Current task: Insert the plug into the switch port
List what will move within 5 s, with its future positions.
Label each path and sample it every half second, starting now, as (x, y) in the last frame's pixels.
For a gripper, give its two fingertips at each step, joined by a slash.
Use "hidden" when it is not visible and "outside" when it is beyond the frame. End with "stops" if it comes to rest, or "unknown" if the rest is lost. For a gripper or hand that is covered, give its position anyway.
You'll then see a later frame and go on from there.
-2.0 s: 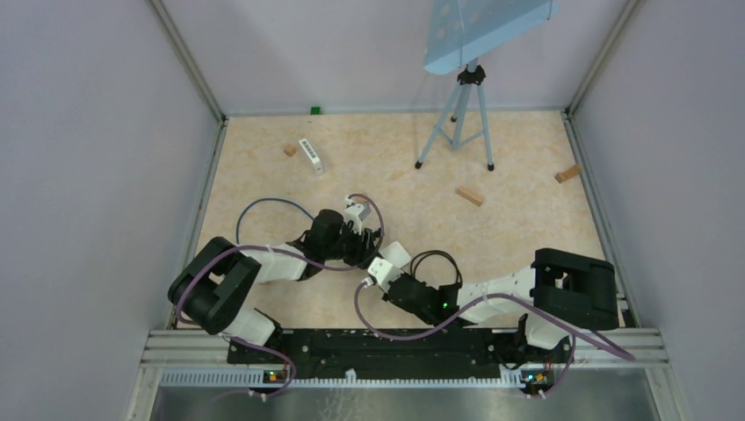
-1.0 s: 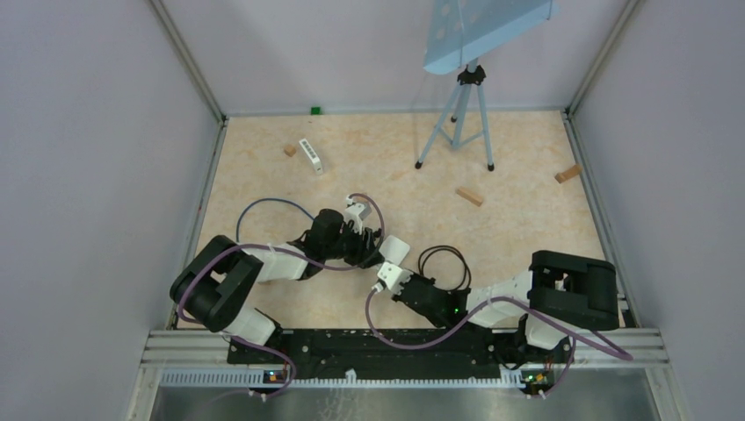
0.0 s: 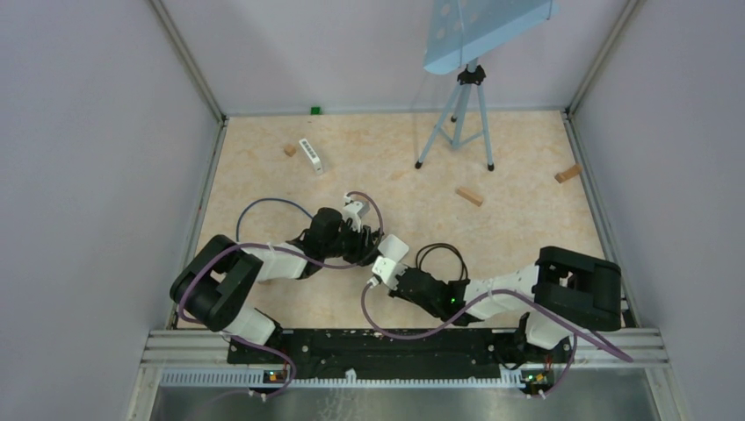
black cable with plug: (440, 266) (441, 266) (440, 265) (433, 264) (428, 263) (424, 263) (423, 262) (422, 261) (420, 259) (419, 258) (425, 256)
robot's left gripper: (374, 253)/(383, 257) (375, 253)/(383, 257) (373, 253)/(384, 258) (358, 229)/(376, 234) (391, 258)/(399, 261) (392, 256)/(400, 258) (390, 252)/(396, 253) (394, 251)/(394, 251) (392, 252)/(392, 252) (391, 253)/(391, 253) (374, 247)/(387, 247)
robot's right gripper: (400, 275)/(400, 273) (402, 272)/(402, 271) (398, 275)/(399, 273) (406, 270)/(407, 268) (399, 259)/(400, 257) (397, 259)/(398, 258) (396, 259)/(397, 258) (396, 258)/(397, 257) (395, 263)/(400, 254) (396, 265)/(398, 261) (400, 264)/(401, 263)

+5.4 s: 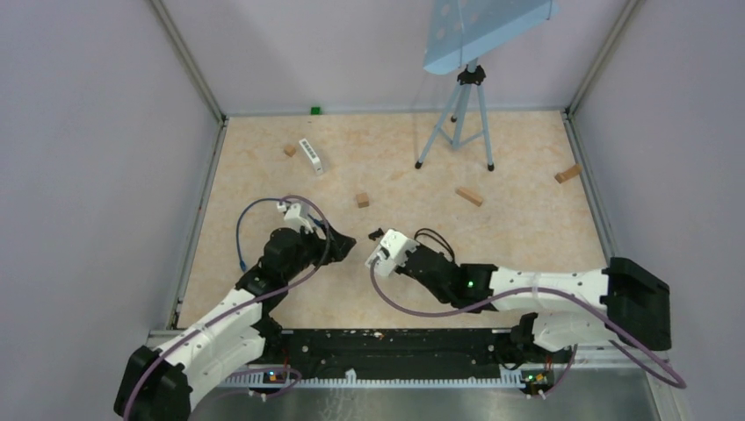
robot's left gripper: (334, 242)/(353, 239) (337, 247)/(357, 247) (351, 243)/(369, 244) (362, 246)/(377, 248) (368, 249)/(380, 252) (370, 249)/(382, 252) stops
robot's right gripper: (411, 250)/(412, 249) (403, 278)/(403, 277) (400, 283)/(400, 282) (399, 281)/(400, 279) (399, 278)/(400, 277) (401, 277)/(401, 276) (400, 278)/(400, 277) (397, 273)/(398, 272) (398, 273)/(399, 272) (398, 271)/(399, 270) (400, 267)/(401, 266)

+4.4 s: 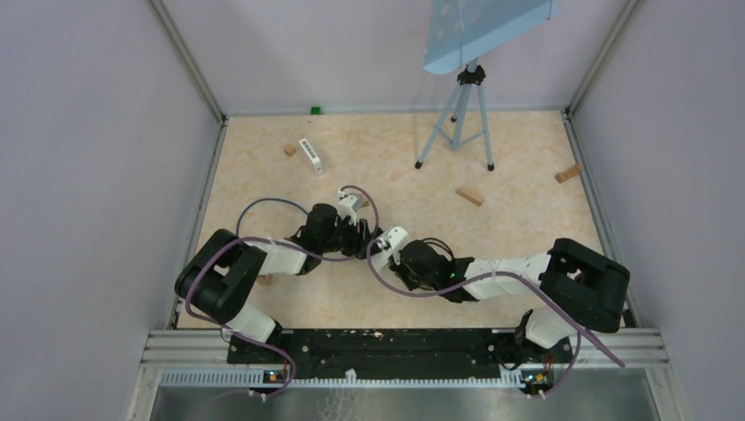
robot's left gripper: (372, 245)/(382, 249) (372, 245)/(382, 248) (372, 244)/(382, 247) (372, 242)/(381, 246) (371, 242)/(381, 245) (372, 242)/(381, 245) (372, 241)/(380, 244) (371, 241)/(380, 245) (365, 243)/(378, 248) (350, 227)/(374, 236) (368, 216)/(389, 231)

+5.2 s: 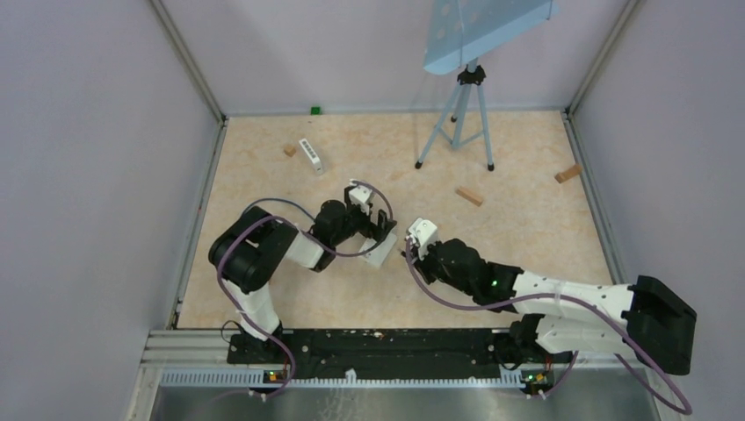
black cable with plug: (431, 258) (425, 259) (416, 260) (409, 257) (406, 255) (403, 253) (402, 253) (402, 252) (402, 252) (421, 250) (442, 249)
robot's left gripper: (374, 205)/(395, 220) (368, 207)/(390, 223) (347, 206)/(369, 218) (360, 233)/(371, 238) (369, 239)/(374, 243) (376, 244)/(376, 244) (374, 244)/(374, 244) (374, 243)/(374, 243) (372, 243)/(373, 244) (344, 231)/(363, 233) (334, 242)/(361, 244)
robot's right gripper: (408, 257)/(409, 256) (411, 253)/(412, 252) (407, 251)/(408, 249) (388, 254)/(388, 253) (381, 248)/(382, 246) (377, 248)/(378, 247) (373, 248)/(379, 240) (372, 248)/(377, 241) (374, 246)/(374, 244) (417, 220)/(418, 219) (417, 263)/(418, 262)

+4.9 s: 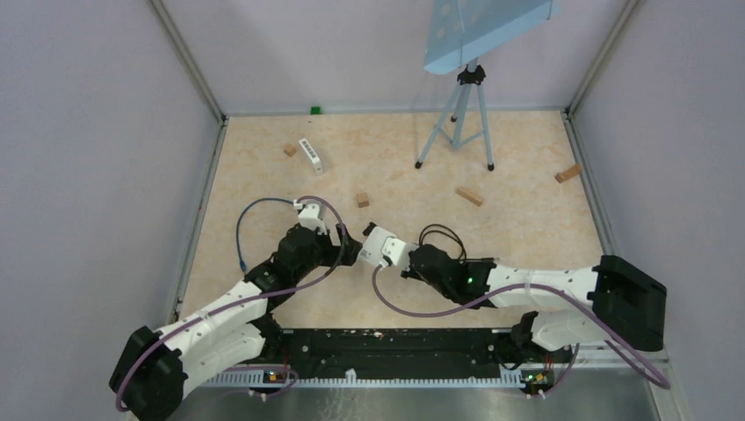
black cable with plug: (442, 248) (440, 257) (437, 256) (433, 255) stops
robot's left gripper: (332, 242)/(360, 244) (345, 240)/(369, 243) (356, 246)/(374, 249) (356, 246)/(373, 249) (358, 247)/(372, 250) (358, 248)/(370, 251) (357, 248)/(370, 251) (358, 248)/(370, 252) (356, 246)/(371, 251) (347, 231)/(368, 234) (357, 240)/(373, 243)
robot's right gripper: (417, 254)/(417, 252) (401, 278)/(402, 277) (398, 272)/(399, 271) (393, 270)/(394, 269) (392, 269)/(392, 268) (388, 268)/(389, 267) (389, 266)/(390, 265) stops

